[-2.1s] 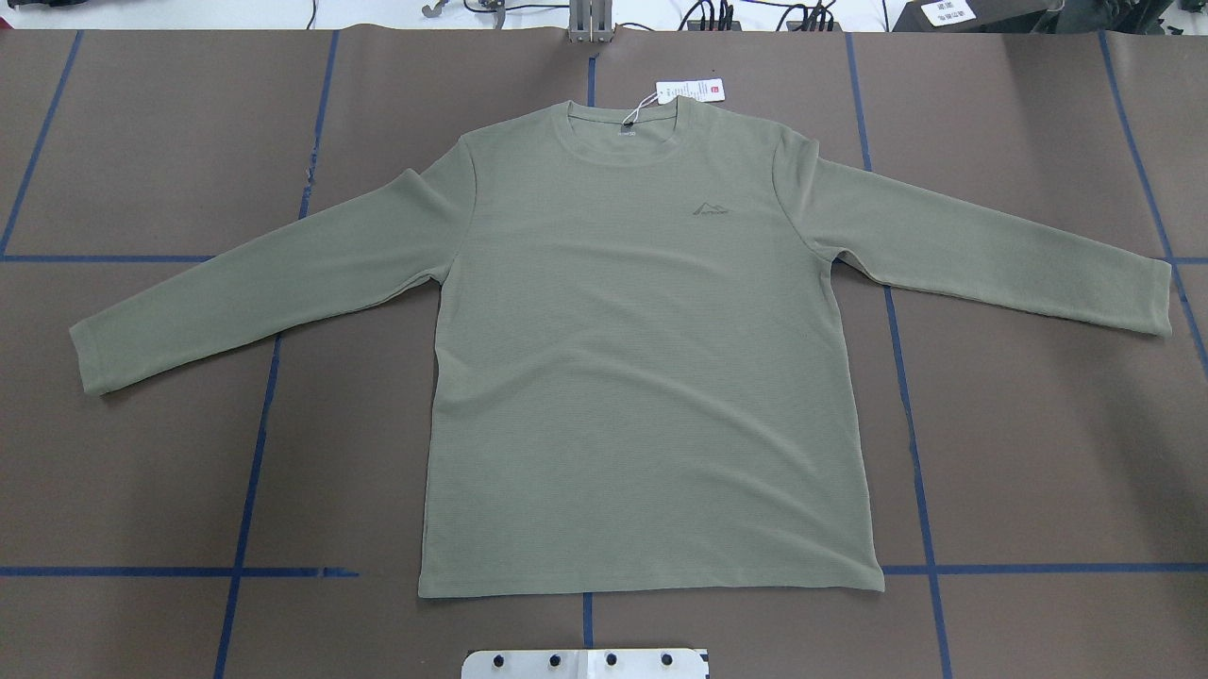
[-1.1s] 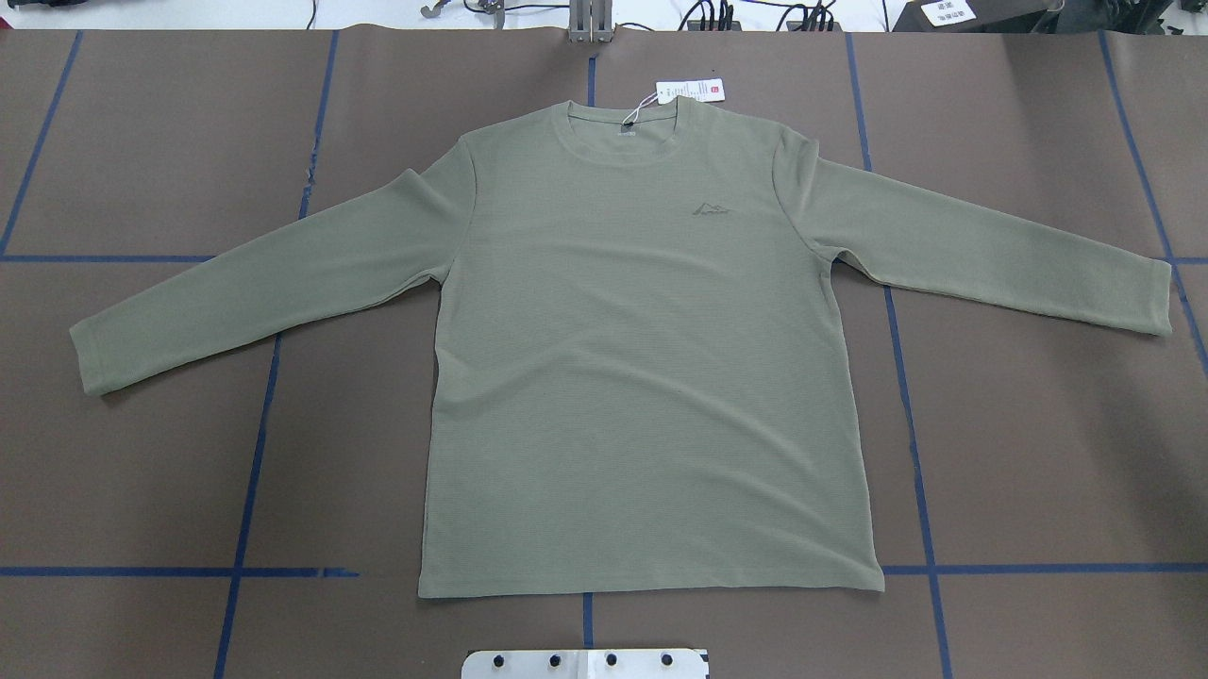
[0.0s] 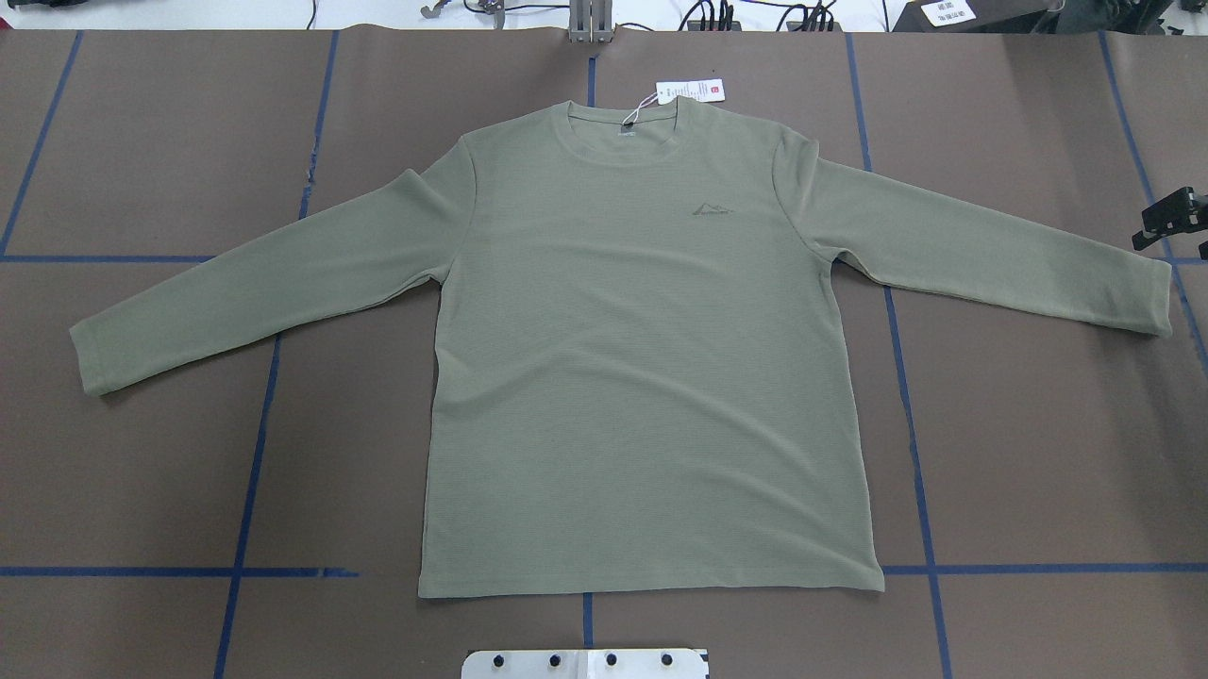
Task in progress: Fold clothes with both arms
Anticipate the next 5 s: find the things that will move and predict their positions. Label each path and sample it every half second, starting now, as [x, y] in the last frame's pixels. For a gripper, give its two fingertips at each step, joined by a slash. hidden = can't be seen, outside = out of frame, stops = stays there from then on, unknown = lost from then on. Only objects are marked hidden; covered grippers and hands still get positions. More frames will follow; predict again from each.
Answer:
green long-sleeve shirt: [638, 347] [638, 347] [638, 347] [638, 347] [638, 347] [640, 347] [638, 345] [628, 348] [597, 356] stops
robot's right gripper: [1135, 246]/[1197, 254] [1125, 246]/[1176, 256] [1123, 259]/[1172, 269] [1130, 269]/[1177, 279] [1138, 276]/[1175, 285] [1152, 278]/[1155, 278] [1123, 240]/[1126, 241] [918, 206]/[921, 208] [562, 220]/[565, 221] [437, 235]/[441, 238] [393, 214]/[447, 251]

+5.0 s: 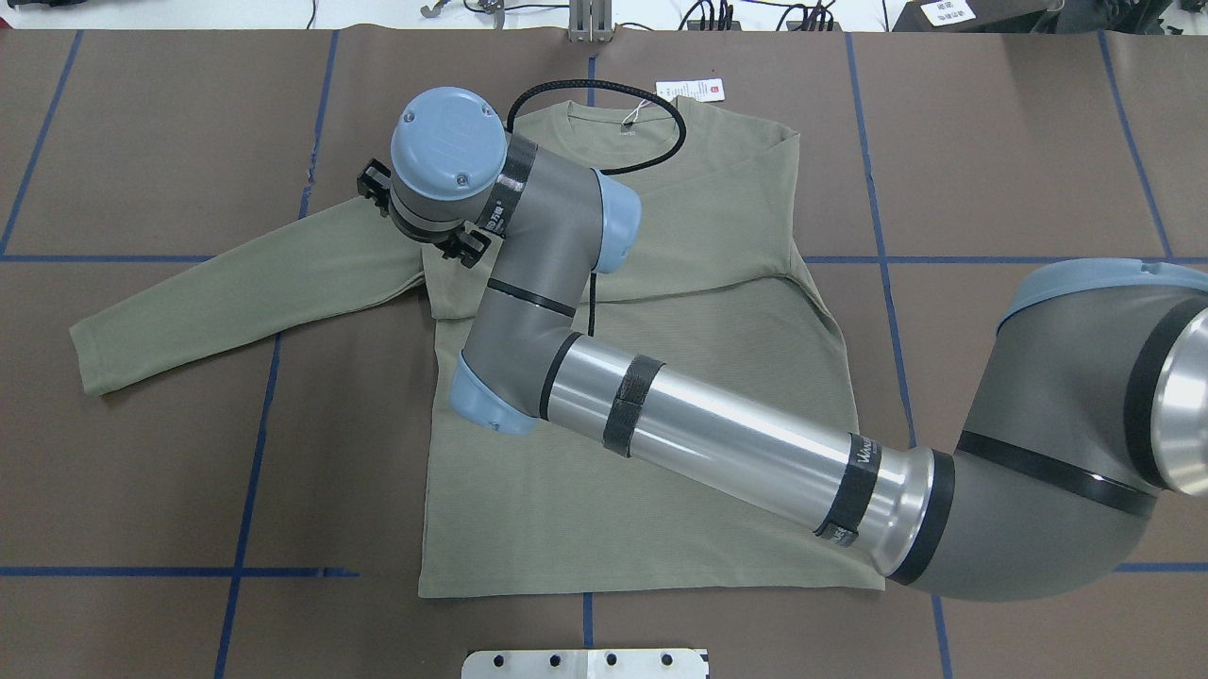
green long-sleeve shirt: [593, 356] [593, 356] [593, 356] [593, 356] [593, 356] [593, 356] [595, 356] [606, 355] [630, 356] [640, 360] [640, 360]
robot's left gripper: outside outside [18, 288]/[76, 288] [55, 316]/[107, 316] [64, 331]/[111, 331] [69, 335]/[109, 336] [107, 325]/[109, 325] [226, 266]/[228, 265] [556, 201]/[559, 199] [763, 190]/[765, 188] [759, 206]/[802, 182]
robot's right gripper: [395, 216]/[446, 251] [522, 208]/[582, 253] [796, 183]/[855, 227] [919, 183]/[977, 222] [930, 184]/[989, 222] [933, 180]/[992, 218] [940, 172]/[998, 212] [1016, 166]/[1074, 202] [1096, 179]/[1155, 210] [1104, 185]/[1163, 216] [1087, 197]/[1146, 227]

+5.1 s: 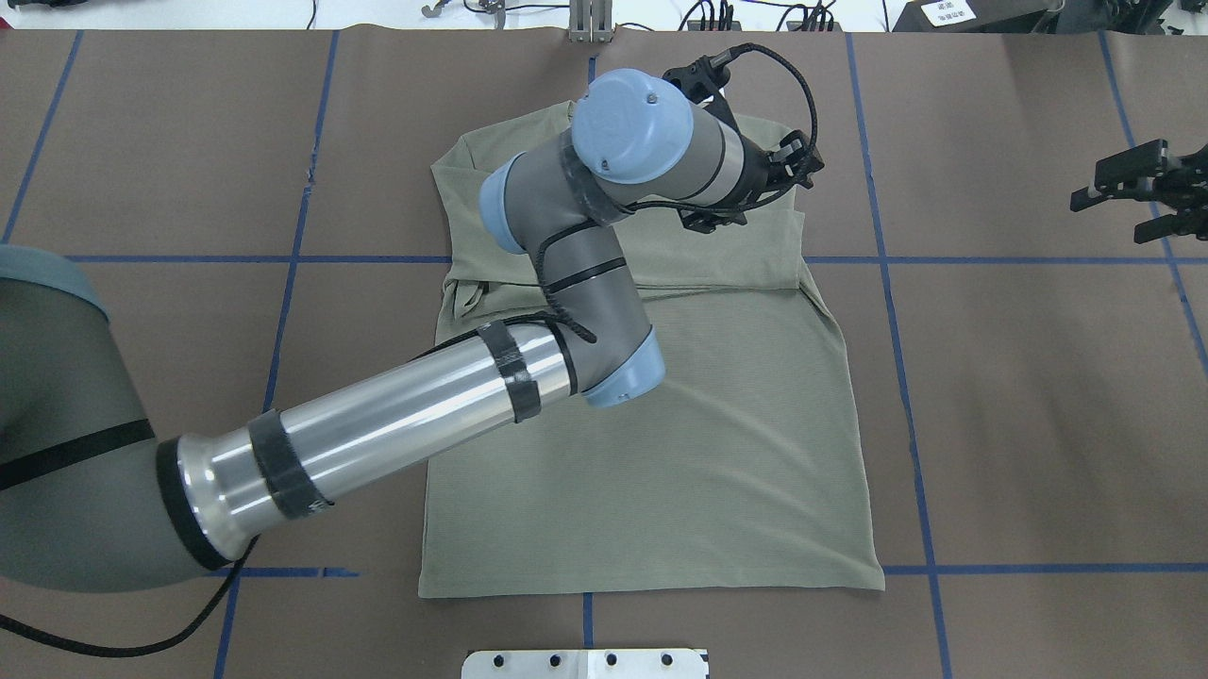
robot's left gripper: [747, 215]/[798, 187] [598, 294]/[663, 267] [462, 346]/[529, 333] [452, 363]/[520, 348] [454, 371]/[522, 355] [453, 373]/[521, 357] [446, 391]/[517, 374] [471, 507]/[543, 477] [426, 592]/[496, 562] [404, 601]/[467, 574] [411, 601]/[460, 581]
robot's right gripper: [1070, 206]/[1130, 235] [902, 286]/[965, 316] [828, 458]/[892, 496] [850, 535]/[909, 580] [851, 557]/[907, 601] [849, 564]/[899, 605] [867, 582]/[870, 585] [865, 575]/[865, 576] [865, 567]/[866, 568] stops

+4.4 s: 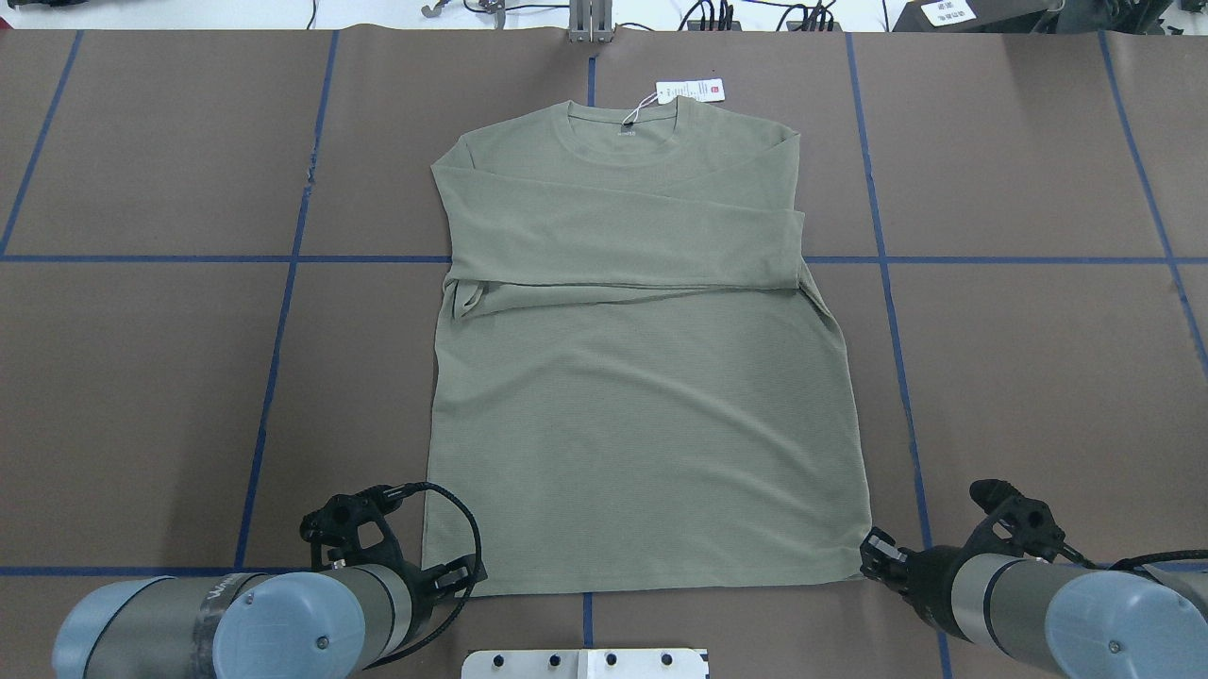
green long-sleeve shirt: [640, 360] [640, 360] [640, 360] [638, 367] [633, 394] [630, 388] [626, 327] [620, 292] [617, 268] stops
robot's left gripper: [404, 600]/[468, 572] [406, 603]/[464, 579] [437, 589]/[438, 589] [432, 596]/[433, 595] [405, 677]/[406, 677] [406, 574]/[407, 573] [394, 346]/[395, 346] [388, 212]/[389, 211] [406, 172]/[406, 172] [403, 166]/[414, 161] [398, 159]/[432, 144]
robot's right gripper: [867, 566]/[867, 566] [868, 566]/[869, 566] [868, 565]/[869, 565] [871, 573]/[872, 573] [879, 629]/[879, 630] [907, 565]/[908, 566] [854, 348]/[854, 349] [831, 219]/[831, 219] [811, 171]/[812, 171] [789, 159]/[795, 161] [783, 178]/[810, 190]

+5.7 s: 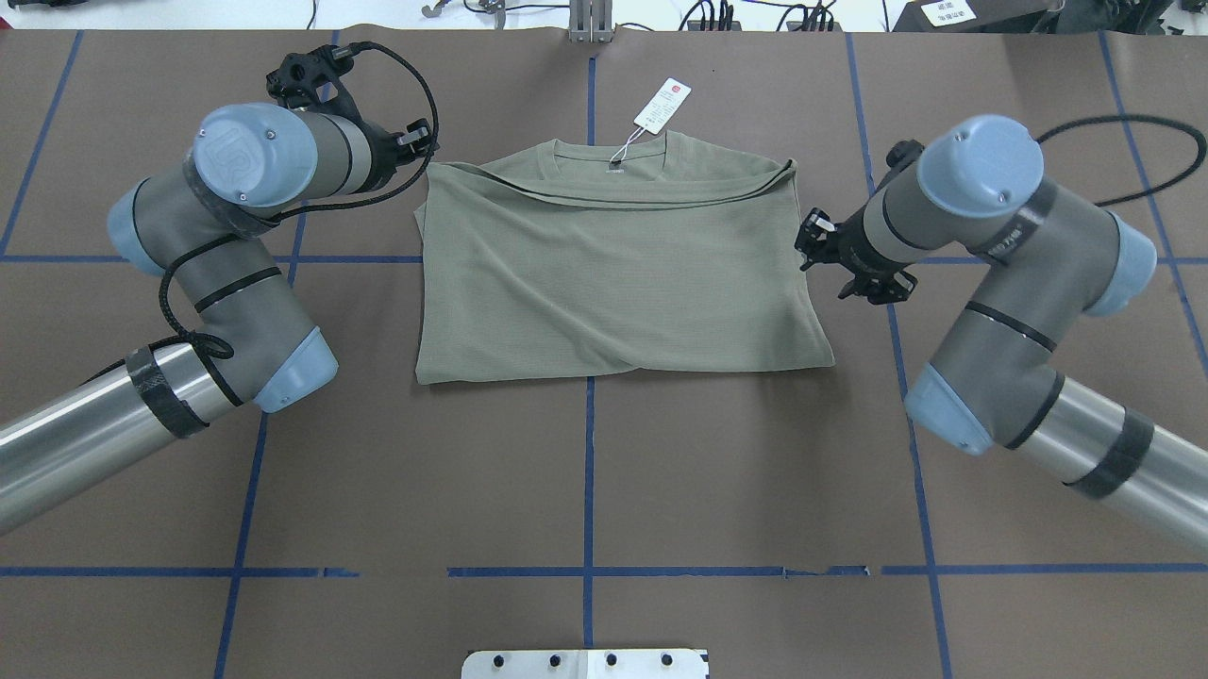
green long-sleeve shirt: [617, 266] [617, 266] [617, 266] [623, 271] [668, 350] [715, 432] [740, 475] stops
robot's left gripper: [392, 165]/[427, 149] [389, 164]/[425, 148] [387, 165]/[423, 149] [394, 173]/[431, 156] [443, 253]/[480, 234] [484, 346]/[528, 322] [489, 393]/[536, 367] [484, 426]/[528, 404] [497, 434]/[526, 420] [505, 429]/[522, 421] [496, 358]/[496, 358]
robot's right gripper: [815, 296]/[850, 325] [809, 323]/[845, 355] [805, 344]/[820, 358] [833, 364]/[835, 366] [885, 499]/[888, 500] [867, 675]/[870, 676] outside [842, 561]/[913, 613] [856, 386]/[916, 433] [848, 361]/[908, 406] [835, 353]/[894, 398]

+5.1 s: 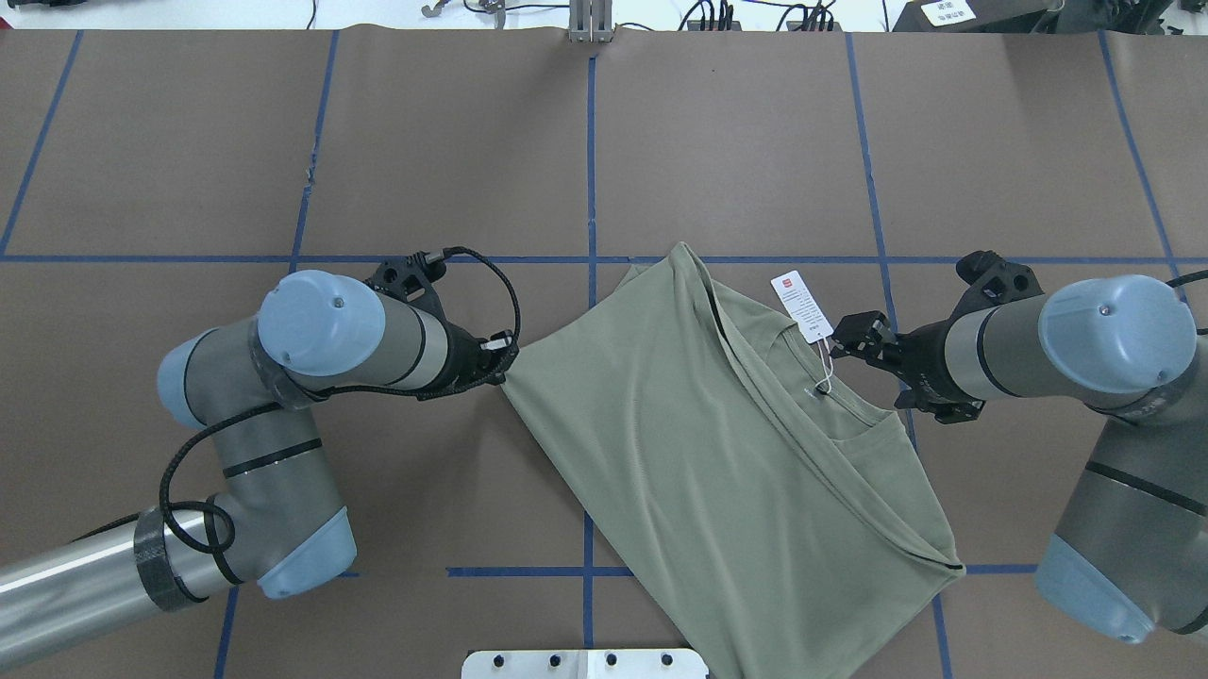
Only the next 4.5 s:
green long-sleeve shirt: [736, 466] [671, 392] [610, 323] [610, 323] [610, 323] [610, 323] [610, 324] [614, 332] [617, 340] [619, 345]
robot's left gripper: [489, 327]/[490, 326] [494, 180]/[495, 179] [477, 127]/[493, 118] [428, 165]/[465, 143] [421, 174]/[457, 152] stops
robot's right gripper: [834, 352]/[893, 398] [828, 347]/[887, 393] [795, 346]/[854, 391] [706, 374]/[769, 413] [674, 453]/[741, 442] [688, 486]/[733, 453] [704, 487]/[721, 473] [721, 472]/[722, 471] [759, 516]/[760, 515] [751, 530]/[770, 523]

